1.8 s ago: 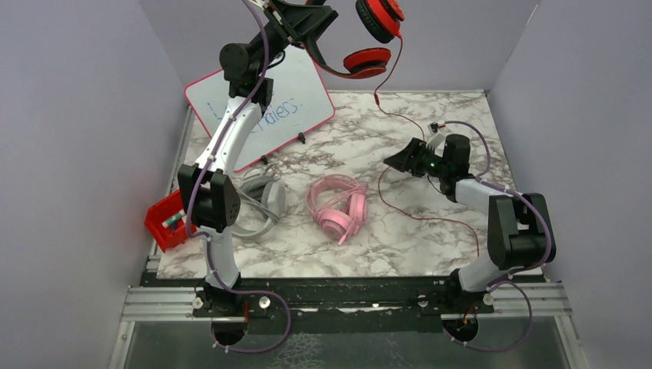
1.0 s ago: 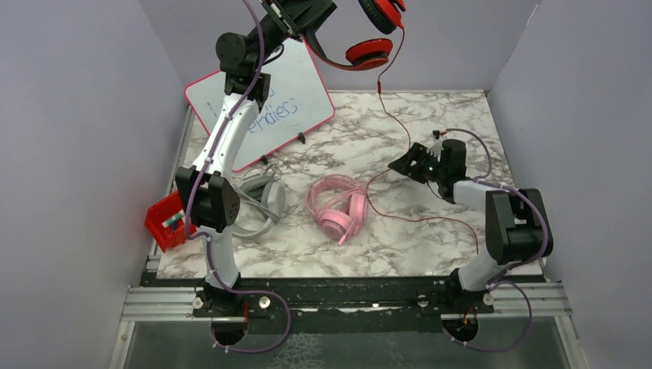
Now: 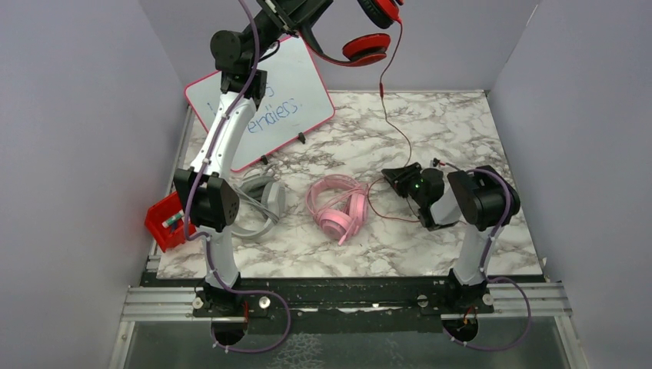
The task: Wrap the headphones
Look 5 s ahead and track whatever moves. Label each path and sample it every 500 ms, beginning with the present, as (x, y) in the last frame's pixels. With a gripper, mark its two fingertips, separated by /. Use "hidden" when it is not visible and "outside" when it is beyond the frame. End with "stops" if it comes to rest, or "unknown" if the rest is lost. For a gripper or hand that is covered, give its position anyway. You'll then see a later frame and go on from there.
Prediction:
red headphones with cable: (354, 18) (351, 37) (348, 56) (350, 35) (349, 30) (351, 46) (367, 121) (372, 141) (364, 119) (357, 95) (365, 56)
robot's left gripper: outside (329, 30)/(326, 26) (329, 34)/(325, 32) (328, 4)/(323, 3) outside (326, 10)/(322, 8) (366, 123)/(366, 121) (361, 123)/(365, 122) (352, 108)/(358, 106) (341, 85)/(346, 82) (349, 53)/(352, 48)
robot's right gripper: (383, 169)/(385, 174) (411, 142)/(412, 142) (405, 153)/(416, 157) (397, 145)/(419, 133) (388, 133)/(401, 121) (392, 107)/(393, 107) (406, 66)/(406, 66) (411, 48)/(411, 48) (394, 55)/(395, 55) (373, 68)/(373, 67) (345, 104)/(345, 103)

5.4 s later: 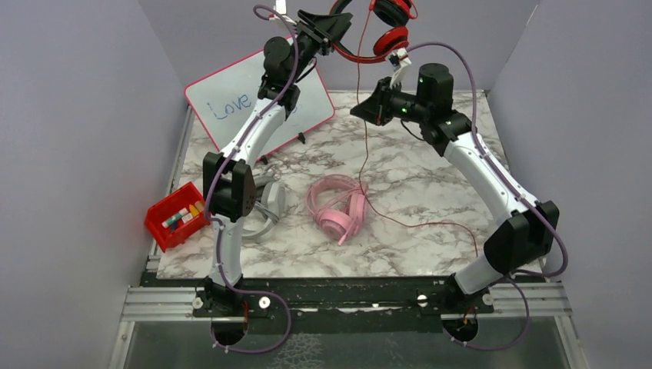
red headphones with cable: (372, 23) (370, 19) (368, 20) (366, 21) (365, 40) (368, 104) (366, 144) (352, 132) (341, 90) (342, 50) (345, 18)
robot's left gripper: (349, 19)/(349, 14) (348, 10)/(345, 5) (346, 9)/(342, 4) (346, 9)/(342, 4) (344, 16)/(338, 11) (356, 95)/(352, 90) (354, 128)/(355, 125) (343, 125)/(346, 123) (321, 71)/(322, 70) (319, 27)/(319, 27) outside
robot's right gripper: (352, 111)/(353, 110) (358, 116)/(365, 114) (370, 121)/(375, 118) (362, 123)/(368, 118) (369, 106)/(369, 106) (399, 73)/(400, 73) (402, 70)/(402, 70) (430, 57)/(431, 57) (425, 133)/(437, 136) (397, 122)/(406, 115) (394, 138)/(394, 129)

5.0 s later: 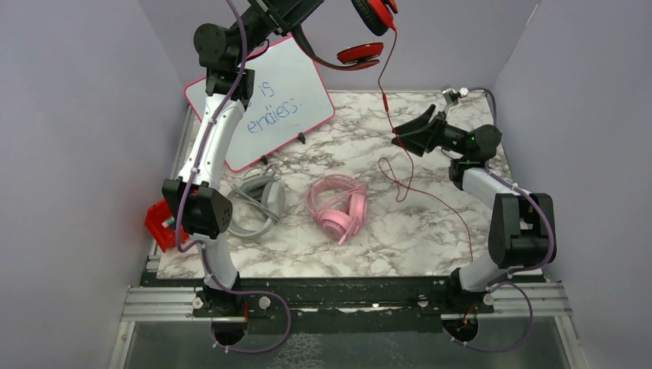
red headphones with cable: (345, 17) (341, 17) (348, 49) (355, 82) (359, 121) (357, 139) (356, 137) (352, 138) (348, 140) (344, 142) (331, 105)
robot's left gripper: outside (312, 4)/(312, 2) (318, 52)/(320, 48) (334, 79)/(336, 76) (339, 114)/(342, 110) (339, 138)/(343, 134) (342, 136)/(346, 132) (326, 131)/(335, 120) (338, 139)/(346, 135) (335, 140)/(339, 137) (314, 103)/(317, 98)
robot's right gripper: (393, 138)/(393, 129) (397, 123)/(403, 119) (384, 103)/(392, 99) (365, 119)/(366, 126) (379, 120)/(396, 126) (338, 166)/(350, 149) (342, 162)/(343, 159) (343, 164)/(343, 162) (341, 165)/(342, 162) (339, 167)/(345, 145) (403, 103)/(428, 94)

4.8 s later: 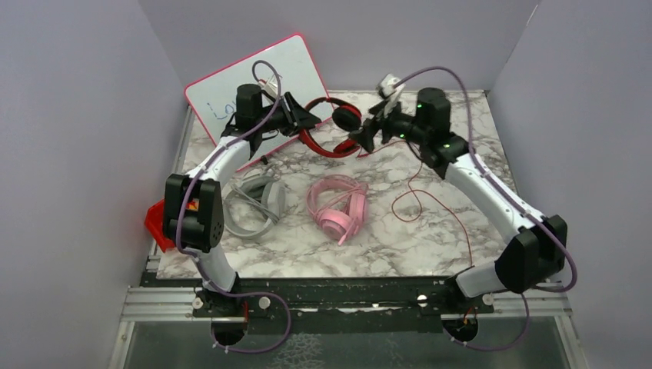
red headphones with cable: (332, 127) (330, 76) (329, 30) (328, 23) (328, 17) (358, 77) (383, 143) (378, 147) (372, 137) (366, 97) (362, 60)
robot's left gripper: (318, 124)/(322, 121) (311, 75)/(312, 68) (302, 32)/(301, 23) (301, 24)/(299, 16) (299, 21)/(296, 12) (304, 26)/(301, 19) (364, 133)/(366, 129) (363, 147)/(367, 145) (357, 132)/(363, 130) (347, 103)/(352, 99) (344, 54)/(345, 48)
robot's right gripper: (350, 133)/(370, 111) (397, 118)/(419, 112) (387, 135)/(399, 123) (370, 147)/(375, 134) (368, 149)/(372, 138) (375, 132)/(376, 131) (413, 43)/(413, 43) (405, 41)/(405, 41) (382, 52)/(383, 52) (370, 80)/(370, 79) (371, 114)/(371, 114)

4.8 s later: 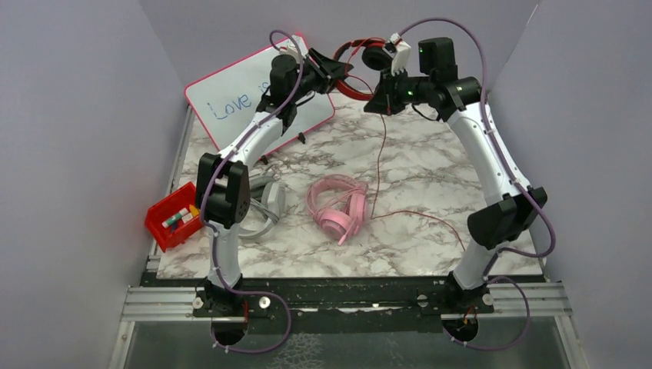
red headphones with cable: (363, 69) (361, 40) (362, 23) (362, 13) (360, 15) (357, 24) (354, 25) (352, 20) (367, 84) (379, 145) (368, 151)
robot's left gripper: (347, 71)/(350, 65) (338, 42)/(338, 36) (340, 28)/(338, 22) (338, 16)/(334, 10) (336, 7)/(330, 1) (334, 7)/(328, 1) (330, 15)/(325, 8) (330, 14)/(324, 6) (371, 68)/(367, 61) (369, 131)/(369, 125) (352, 133)/(353, 129)
robot's right gripper: (366, 108)/(366, 108) (373, 120)/(374, 119) (362, 125)/(371, 121) (361, 155)/(371, 144) (360, 164)/(364, 156) (354, 166)/(357, 158) (347, 168)/(350, 157) (349, 164)/(350, 163) (377, 116)/(377, 115) (393, 94)/(394, 94) (405, 87)/(405, 86)

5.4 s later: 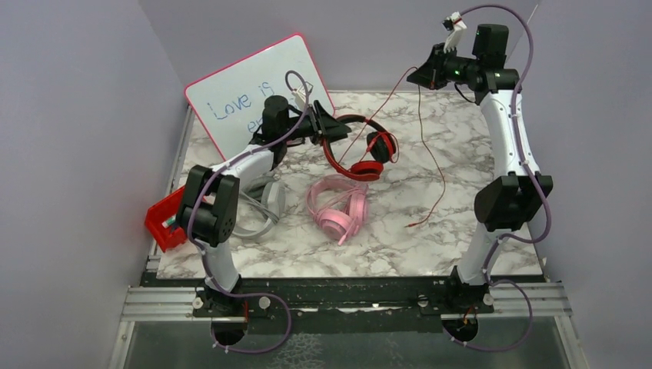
red headphones with cable: (360, 148) (357, 116) (354, 85) (359, 54) (361, 41) (361, 31) (361, 26) (360, 32) (361, 51) (365, 81) (368, 100)
robot's left gripper: (348, 133)/(350, 129) (338, 111)/(341, 107) (340, 74)/(342, 69) (341, 38)/(342, 32) (342, 34)/(342, 27) (343, 17)/(341, 11) (343, 16)/(342, 10) (343, 14)/(341, 7) (347, 35)/(343, 30) (354, 75)/(351, 69) (355, 78)/(352, 73)
robot's right gripper: (408, 78)/(408, 78) (391, 84)/(391, 84) (362, 105)/(363, 105) (355, 117)/(358, 116) (363, 141)/(378, 132) (360, 163)/(374, 154) (358, 166)/(365, 163) (371, 164)/(371, 164) (381, 136)/(381, 136) (391, 119)/(391, 119) (406, 122)/(406, 122)

